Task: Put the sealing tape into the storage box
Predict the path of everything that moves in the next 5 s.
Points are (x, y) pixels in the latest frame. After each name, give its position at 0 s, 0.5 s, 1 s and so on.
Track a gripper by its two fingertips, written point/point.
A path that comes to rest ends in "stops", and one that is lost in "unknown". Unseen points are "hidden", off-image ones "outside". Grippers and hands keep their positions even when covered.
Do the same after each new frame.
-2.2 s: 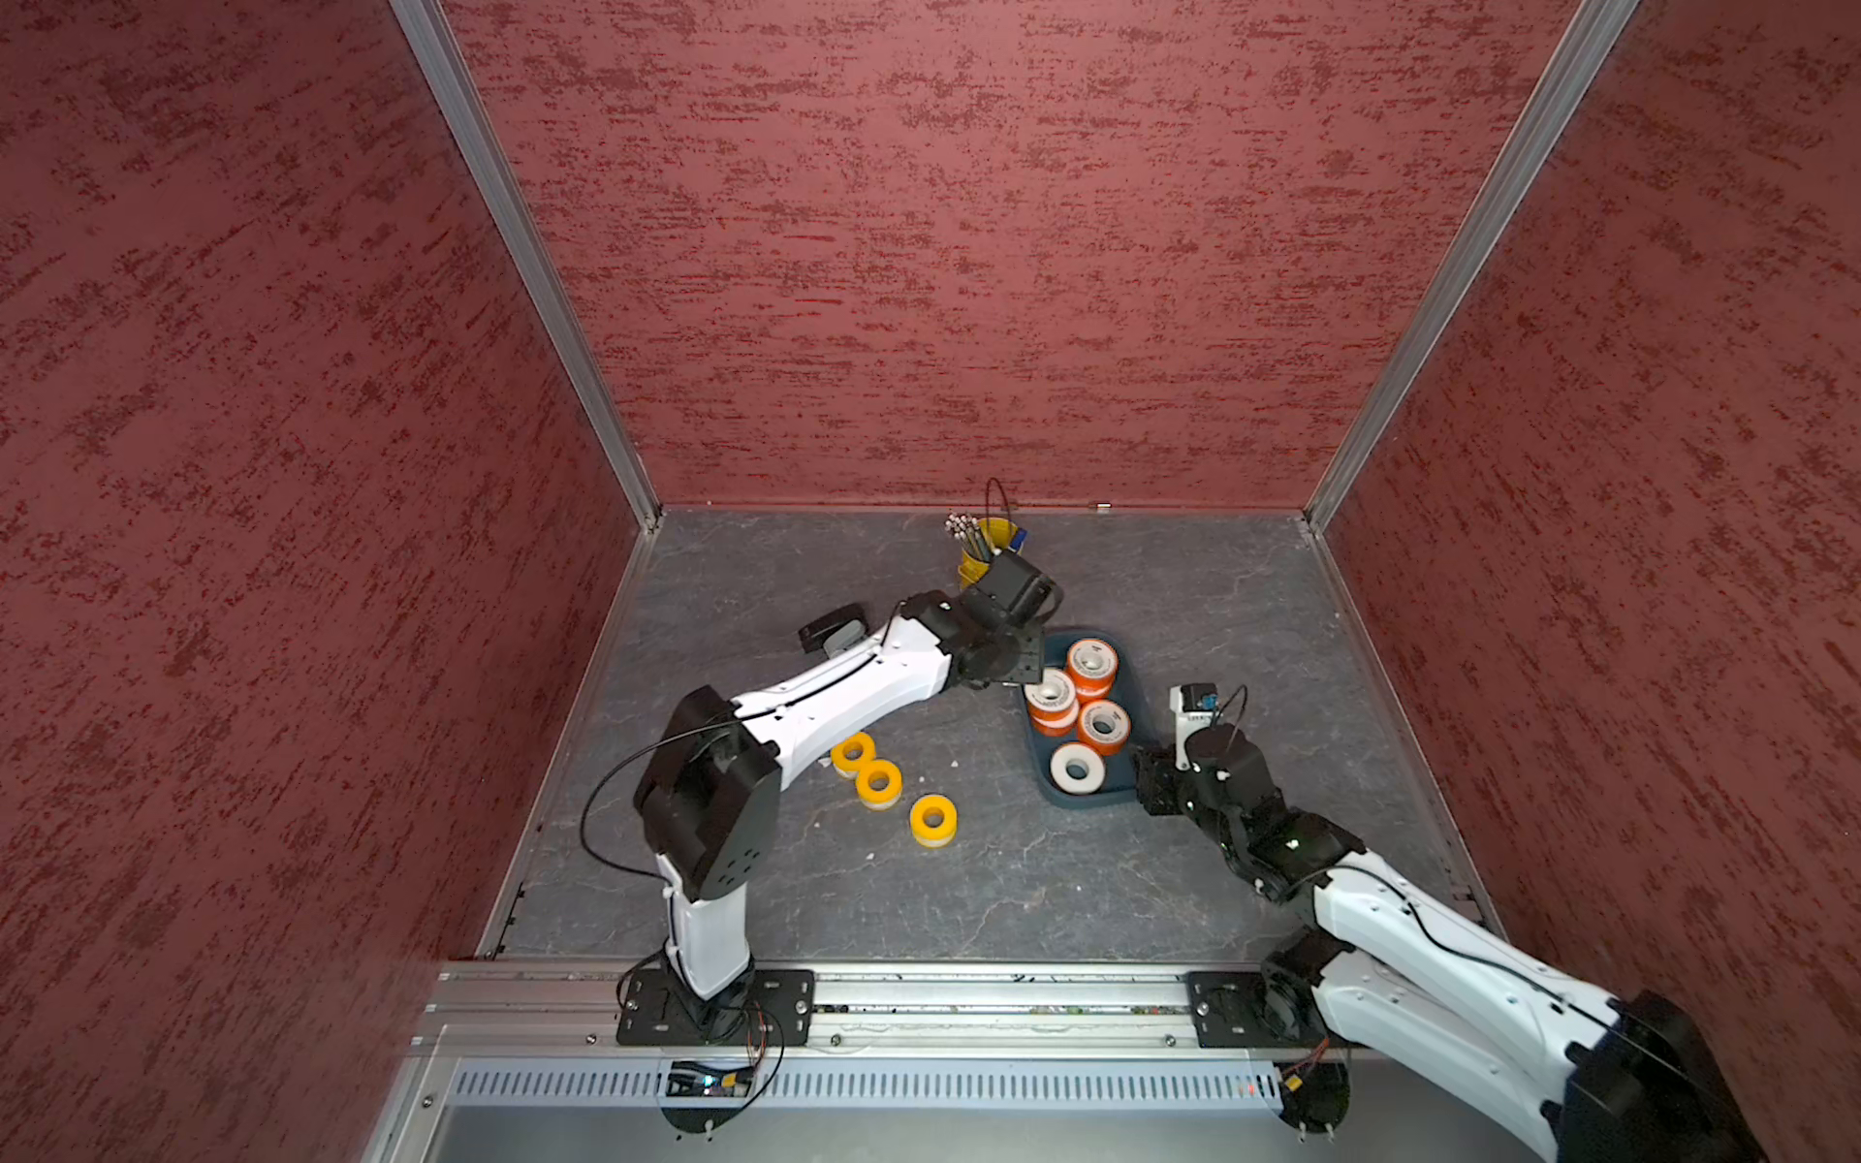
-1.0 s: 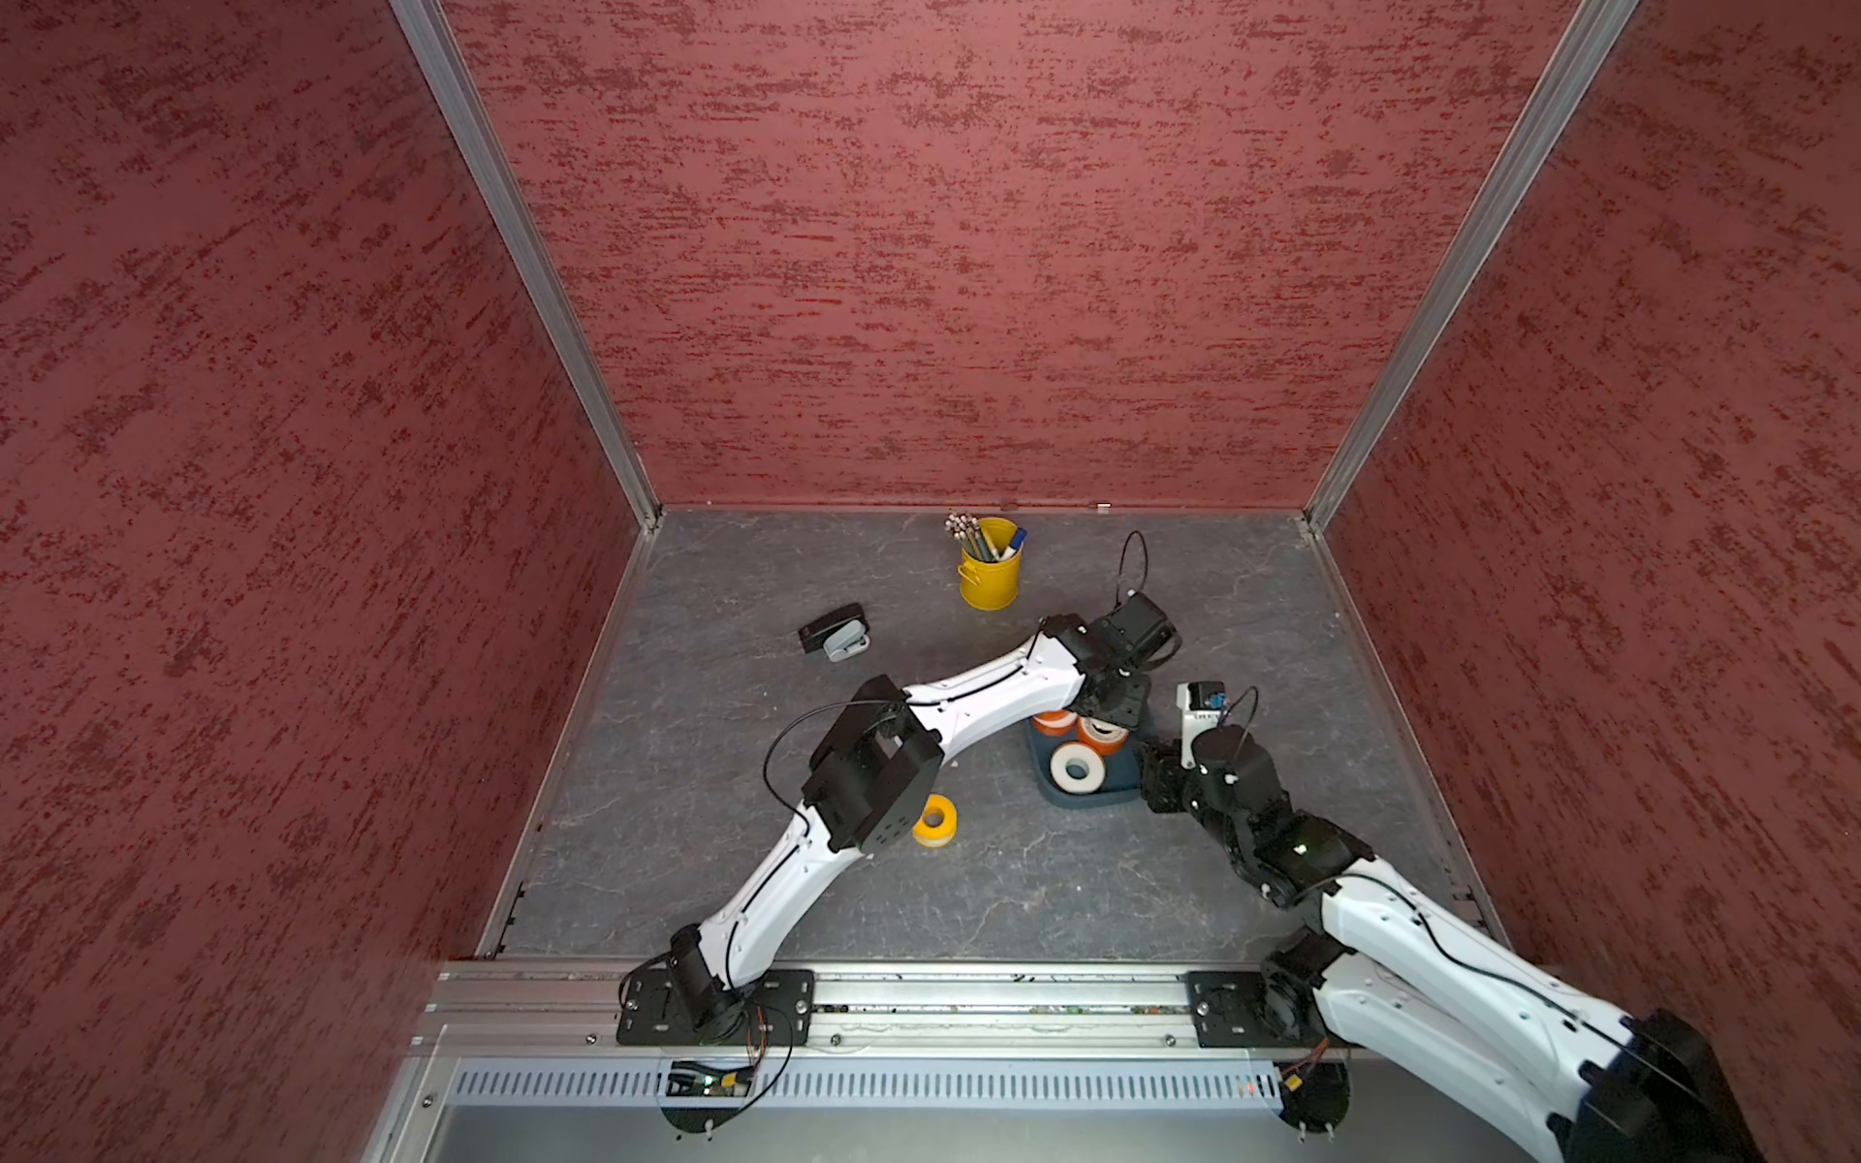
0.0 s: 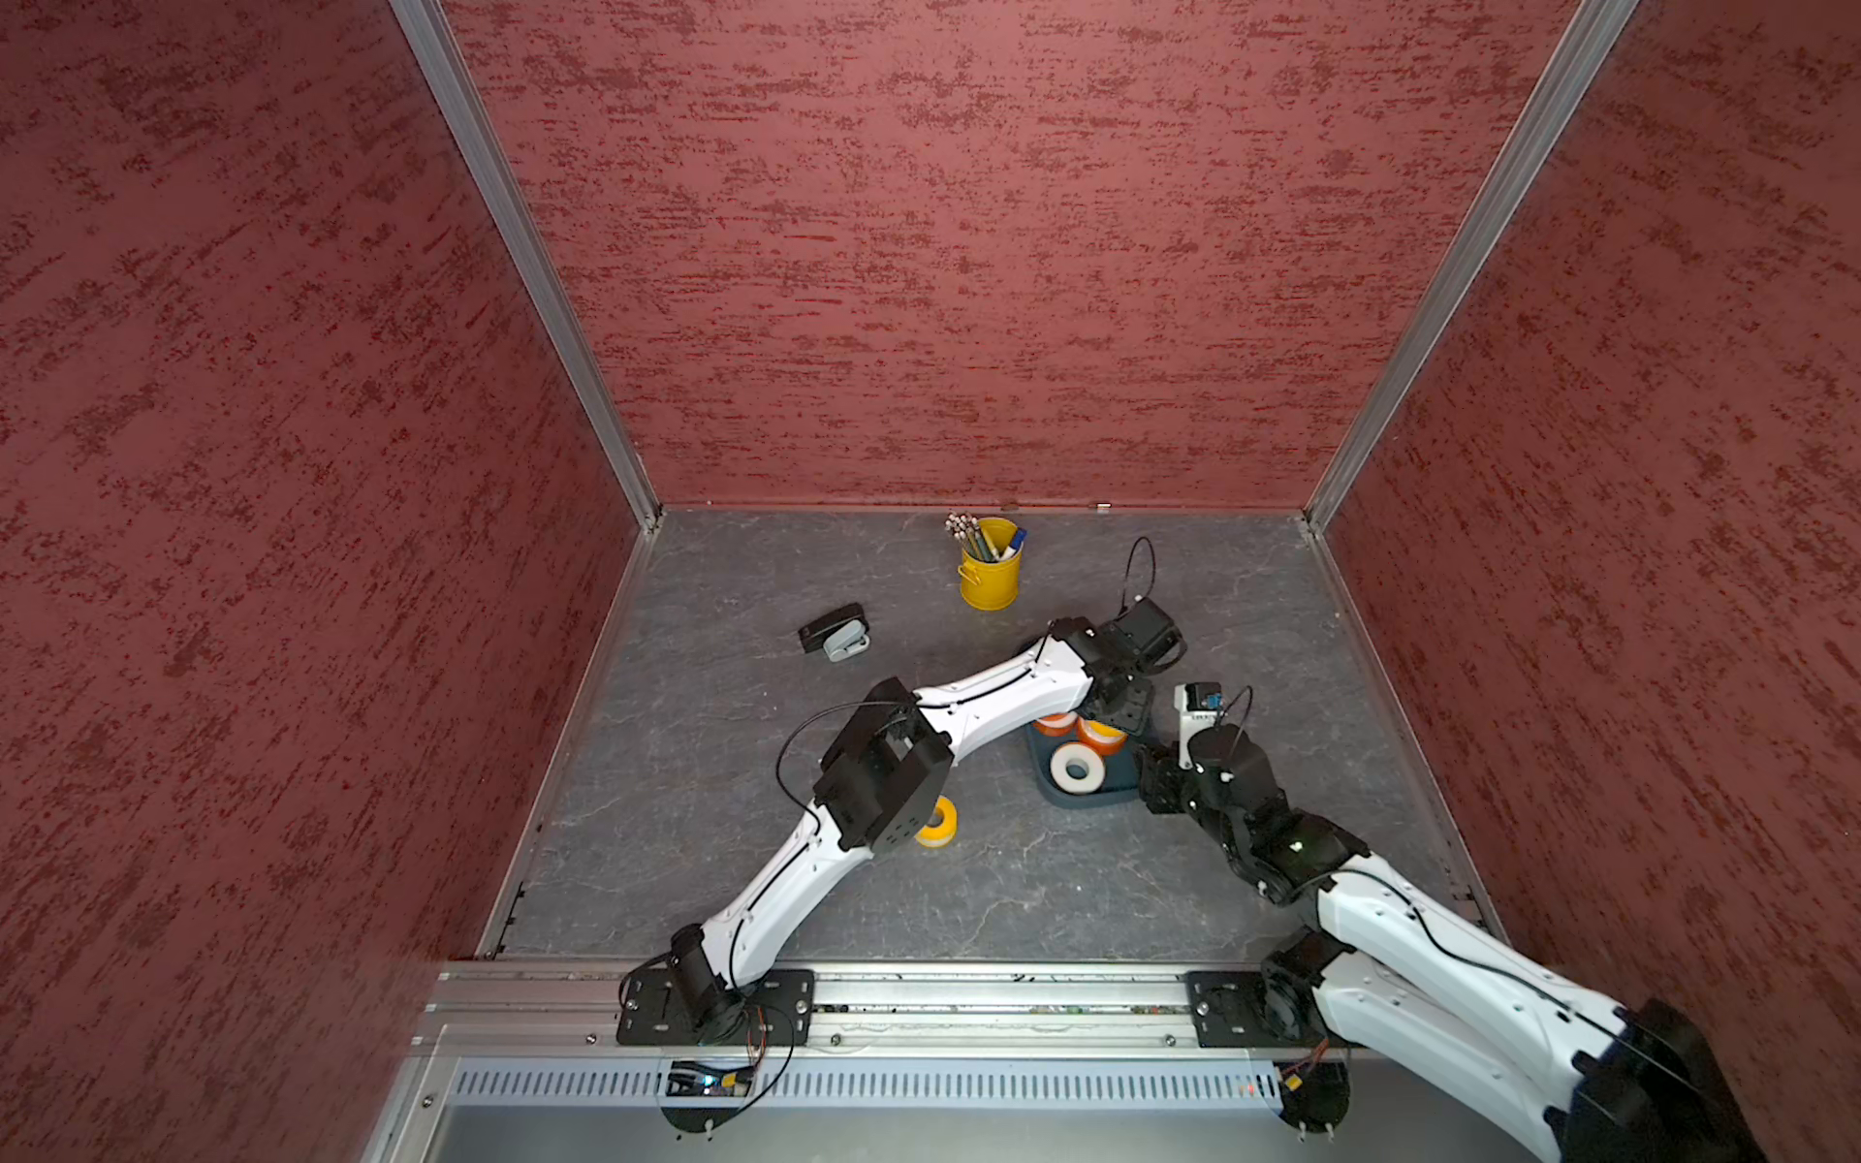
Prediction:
robot's left gripper: (1089, 697)/(1135, 713) (1094, 679)/(1142, 696) (1049, 631)/(1102, 645) (882, 648)/(942, 655) (744, 724)/(811, 722) (732, 737)/(801, 735) (722, 732)/(789, 723) stops
robot's right gripper: (1133, 748)/(1170, 746) (1133, 748)/(1170, 746) (1133, 748)/(1169, 747) (1132, 749)/(1169, 747) (1131, 751)/(1169, 750) (1129, 747)/(1169, 745) (1014, 716)/(1053, 697) (870, 739)/(907, 704) (840, 758)/(876, 718) (838, 767)/(872, 729) (835, 769)/(864, 735)

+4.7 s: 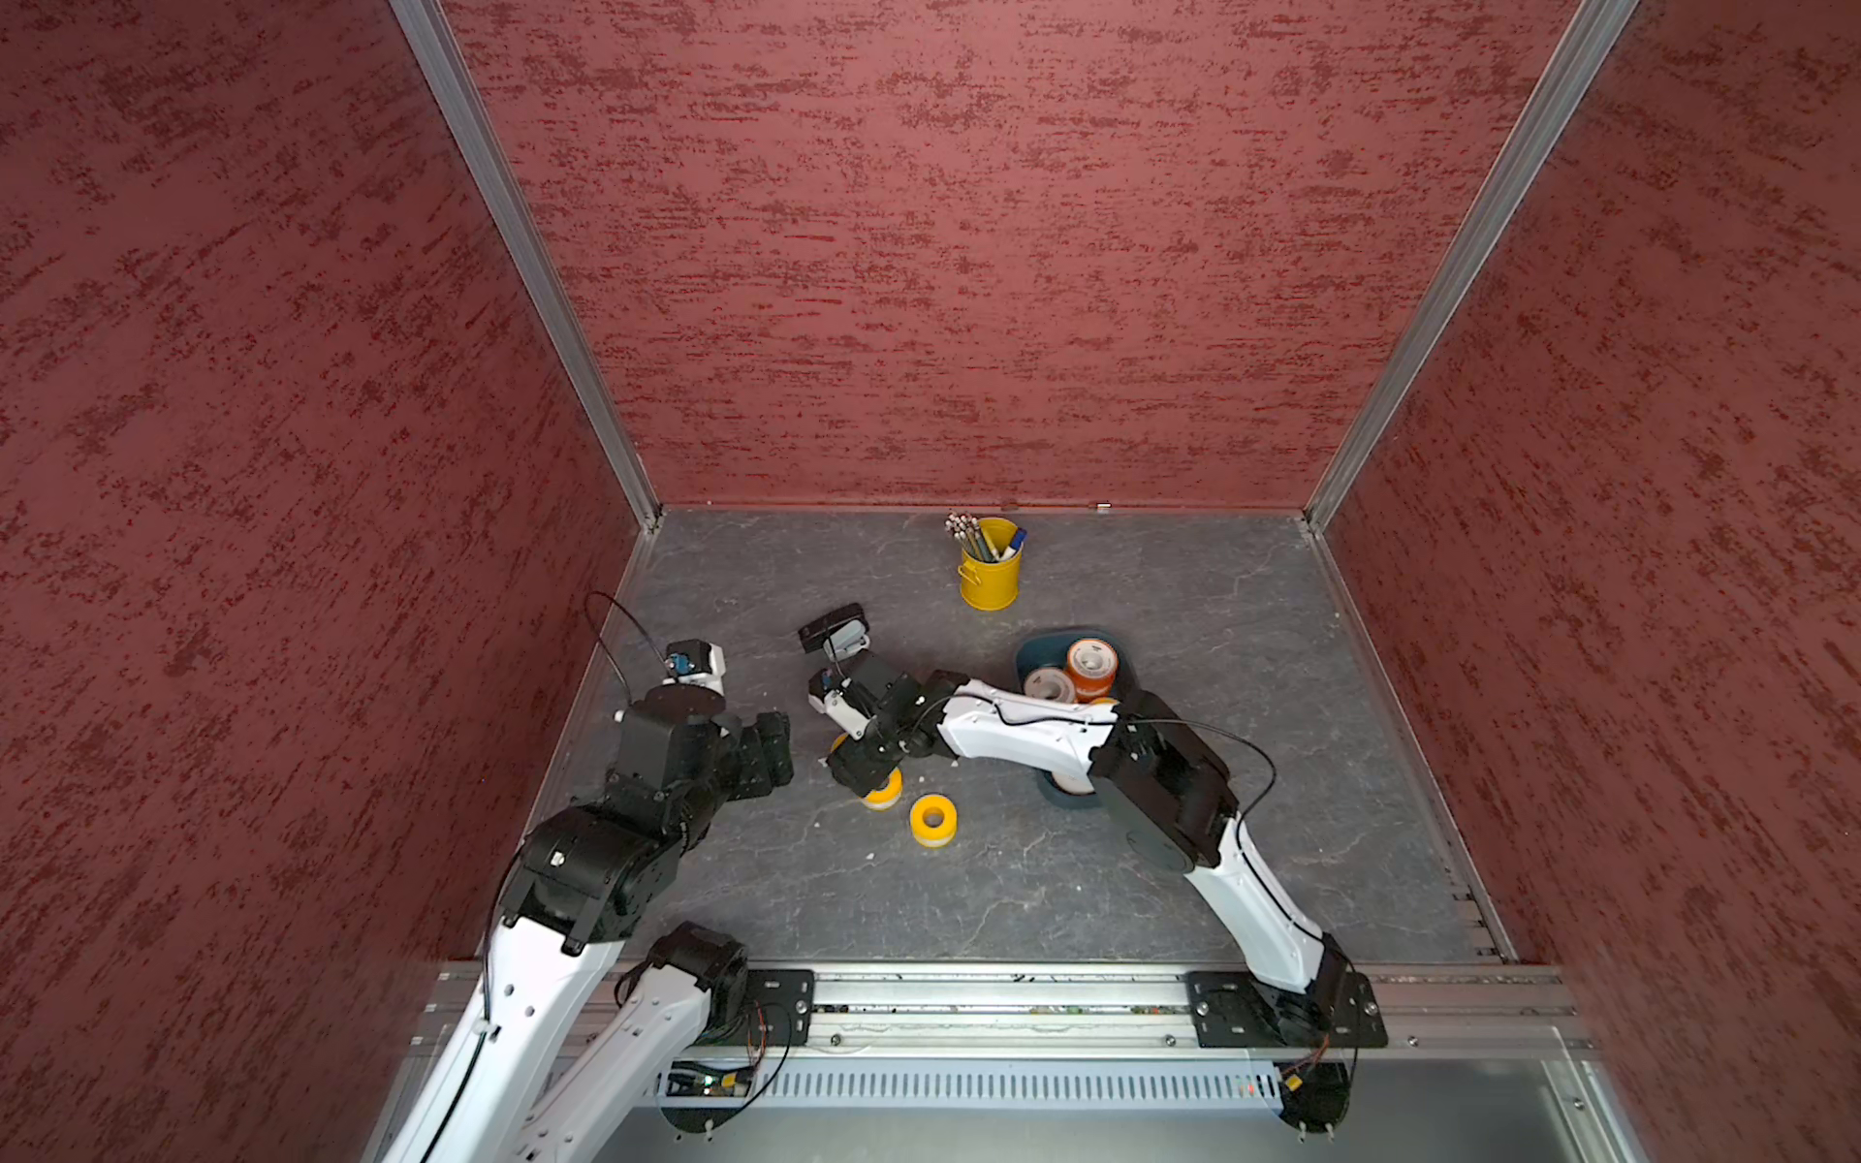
robot's right gripper: (839, 774)/(872, 736) (836, 766)/(862, 736) (838, 762)/(863, 732) (834, 710)/(862, 681) (927, 702)/(958, 678) (1028, 710)/(1063, 696) (1053, 748)/(1089, 736) (1060, 763)/(1095, 751) (1058, 761)/(1093, 750) (1058, 755)/(1101, 742) (1092, 752)/(1137, 740)

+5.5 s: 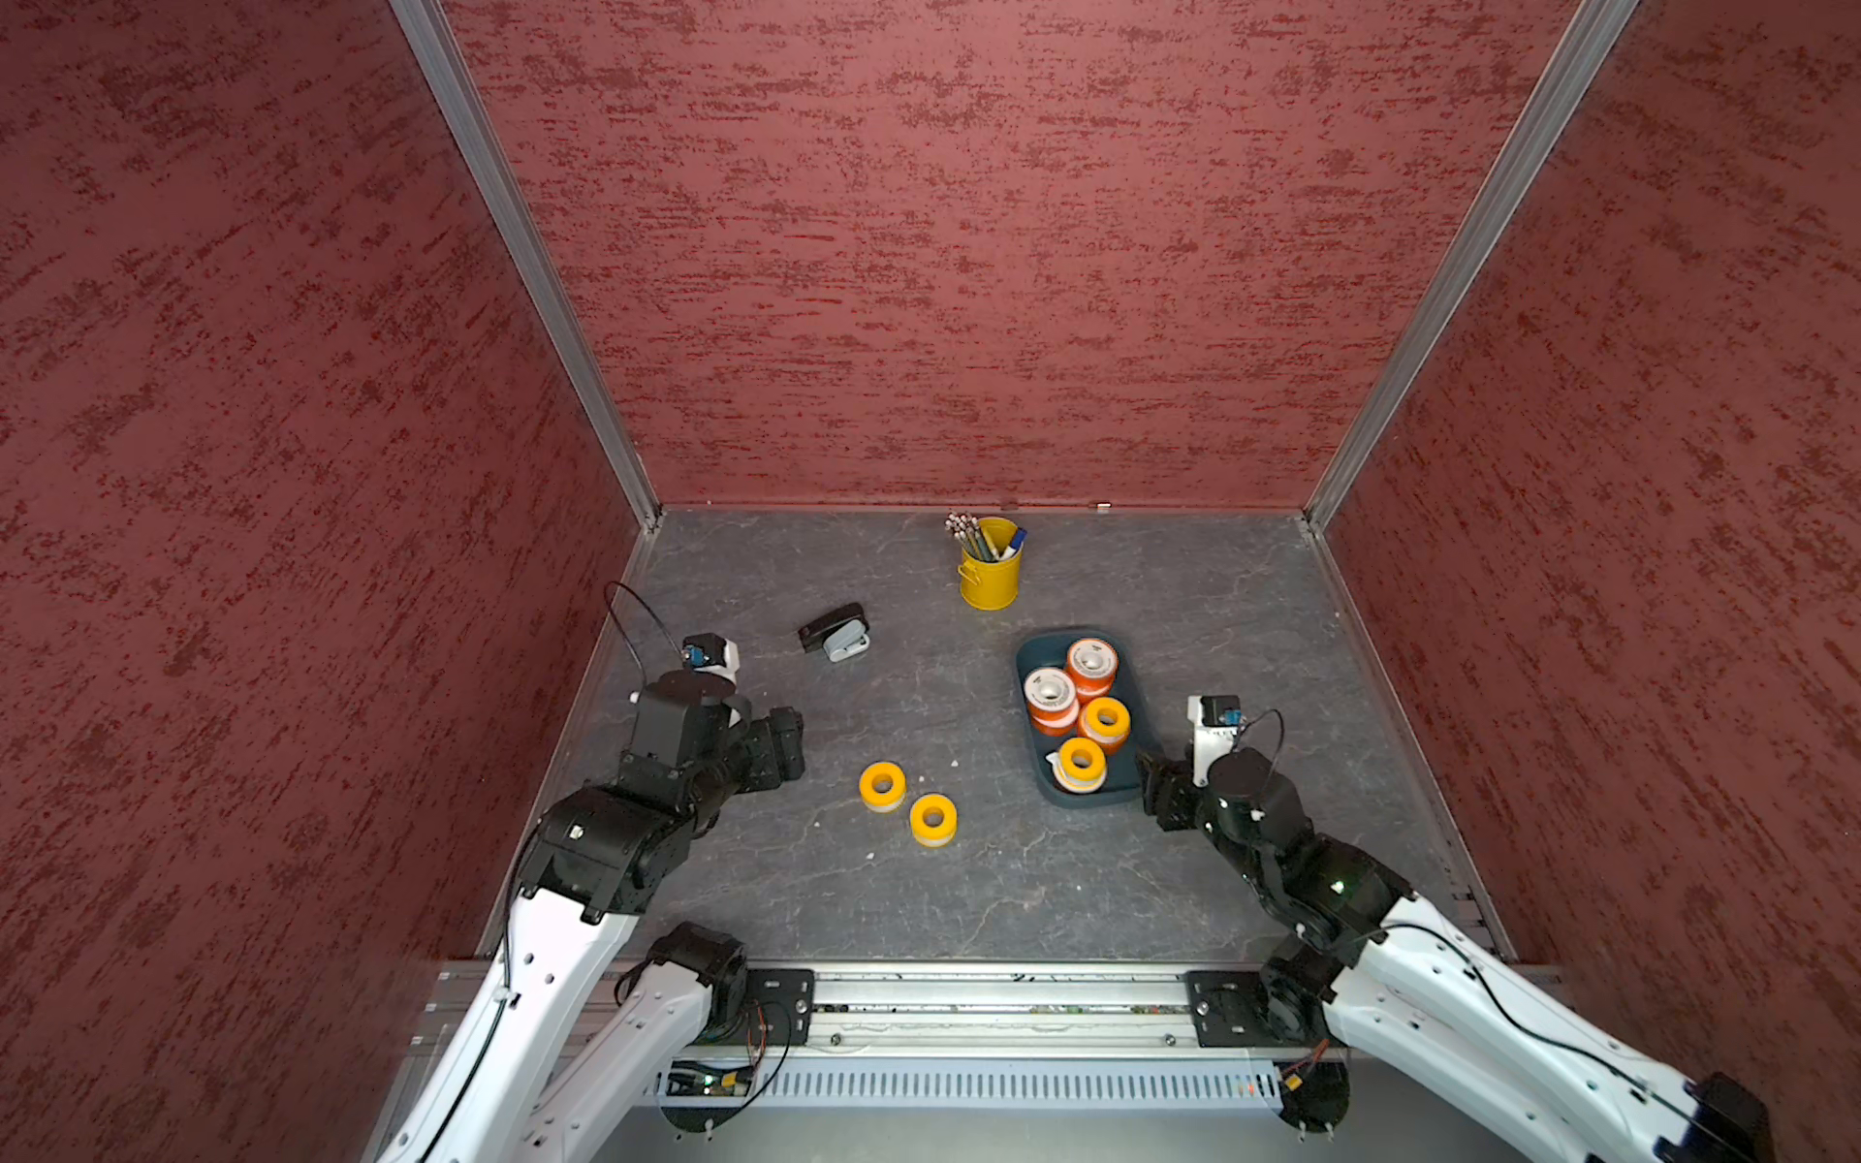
robot's left gripper: (729, 730)/(800, 720) (730, 731)/(801, 721) (765, 730)/(837, 721) (833, 739)/(903, 734) (852, 762)/(919, 758) (848, 789)/(908, 785) (855, 788)/(895, 786) (892, 722)/(934, 722) (1003, 648)/(1043, 653) (1059, 629)/(1097, 637) (1077, 628)/(1114, 636)
robot's right gripper: (1138, 754)/(1185, 750) (1178, 742)/(1226, 748) (1180, 741)/(1228, 747) (1176, 742)/(1225, 748) (1169, 743)/(1219, 748) stops

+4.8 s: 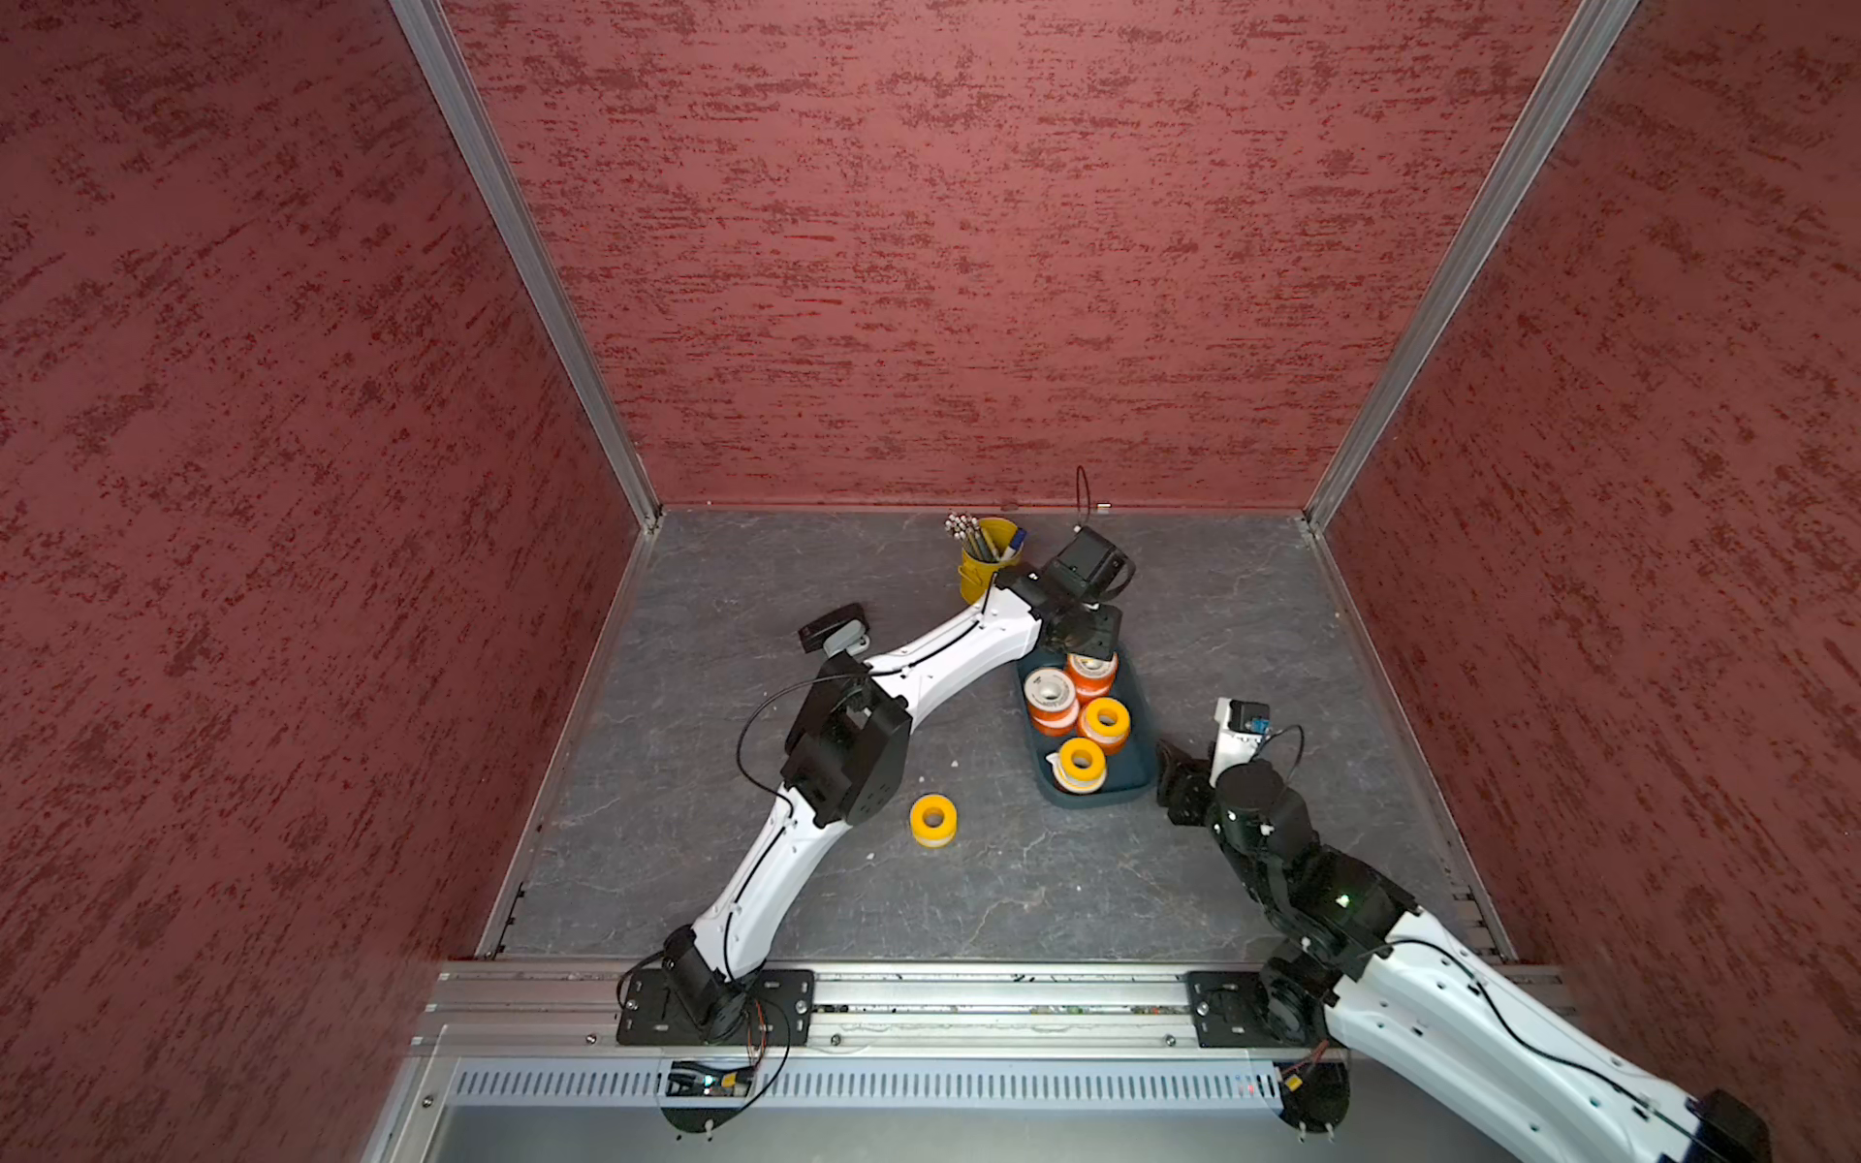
robot's left gripper: (1074, 629)/(1112, 637) (1076, 635)/(1113, 644) (1072, 635)/(1117, 646) (1072, 633)/(1122, 645) (1057, 554)/(1116, 566) (930, 614)/(994, 625) (785, 710)/(855, 713) (745, 744)/(816, 744) stops
robot's right gripper: (1159, 745)/(1208, 747) (1158, 744)/(1207, 746) (1157, 744)/(1205, 746) (1157, 744)/(1205, 746) (1157, 744)/(1205, 746) (1153, 746)/(1202, 748) (1151, 747)/(1200, 748) (1144, 745)/(1196, 743) (1048, 686)/(1096, 675) (916, 737)/(959, 713) (920, 787)/(963, 754)

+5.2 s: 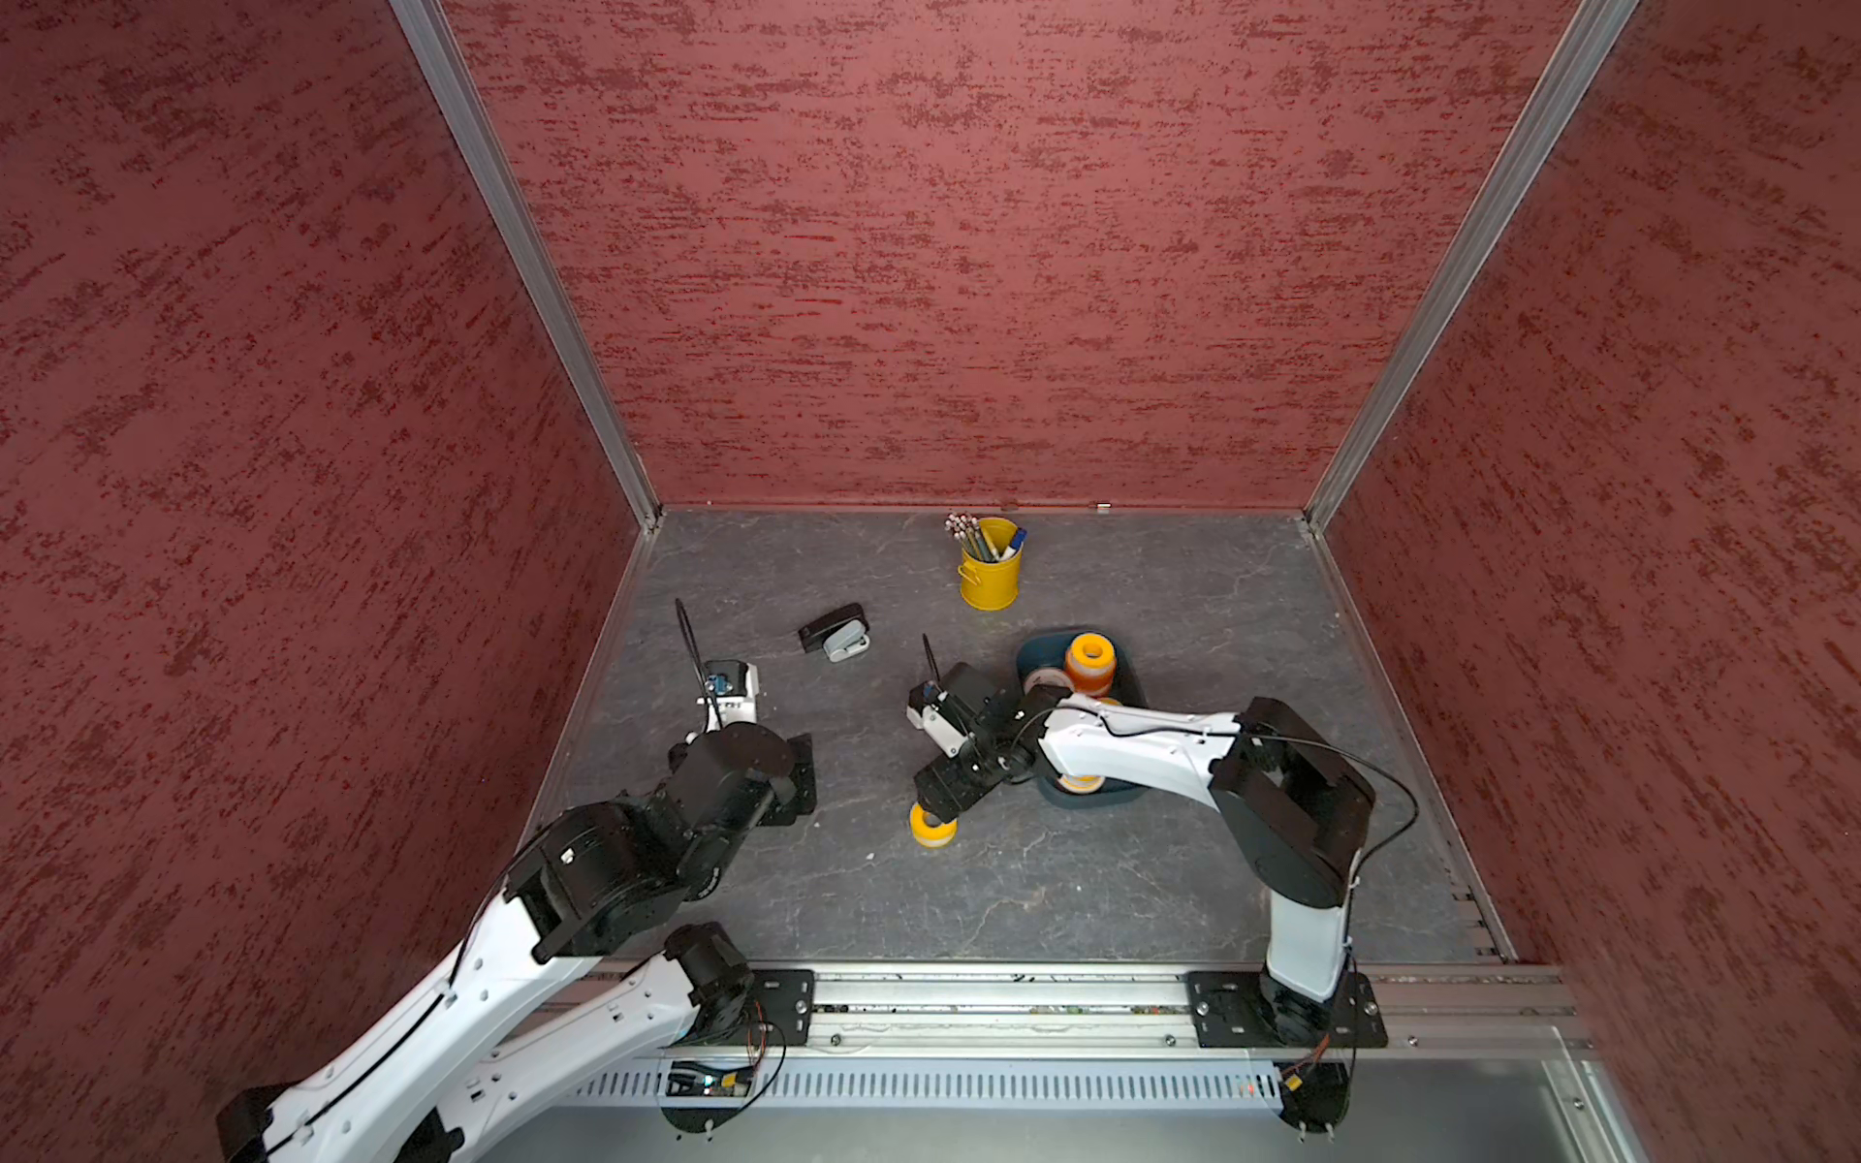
yellow sealing tape roll: (933, 820) hidden hidden hidden hidden hidden hidden hidden hidden (1050, 683) (1050, 683)
robot's right gripper: (922, 804)/(964, 769) (912, 829)/(951, 789) (913, 839)/(944, 799) (920, 834)/(945, 801) (917, 812)/(943, 780) (962, 714)/(994, 697) (1020, 665)/(1054, 657) (1031, 670)/(1065, 662) (1034, 678)/(1070, 670) (1032, 678)/(1076, 668) (1066, 623)/(1125, 613)

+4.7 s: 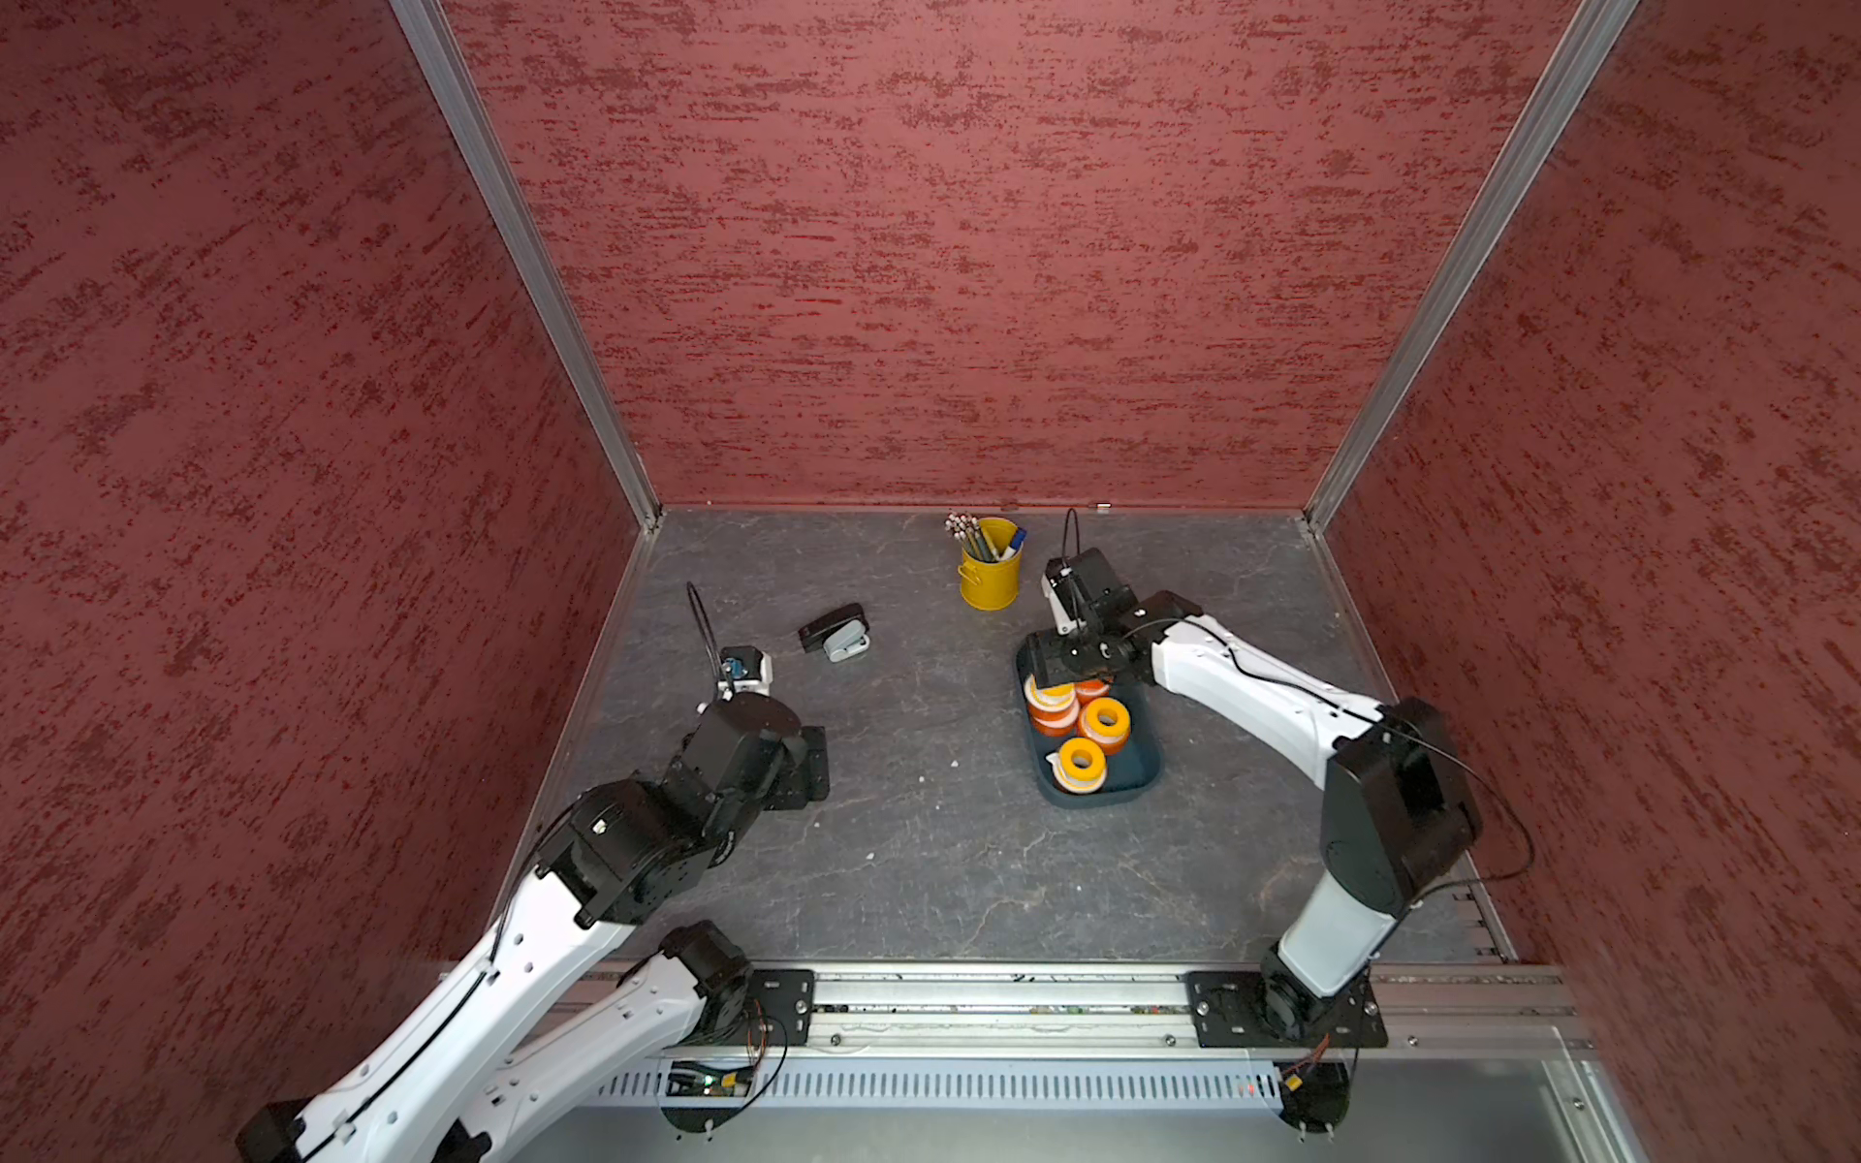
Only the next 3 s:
robot's left gripper: (745, 739)/(822, 737) (726, 718)/(811, 703) (727, 694)/(804, 682) (683, 692)/(752, 670) (726, 643)/(793, 637) stops
robot's right gripper: (1035, 661)/(1081, 651) (1096, 626)/(1169, 617) (1177, 675)/(1258, 678) (1202, 660)/(1277, 673) (1202, 644)/(1274, 653) stops

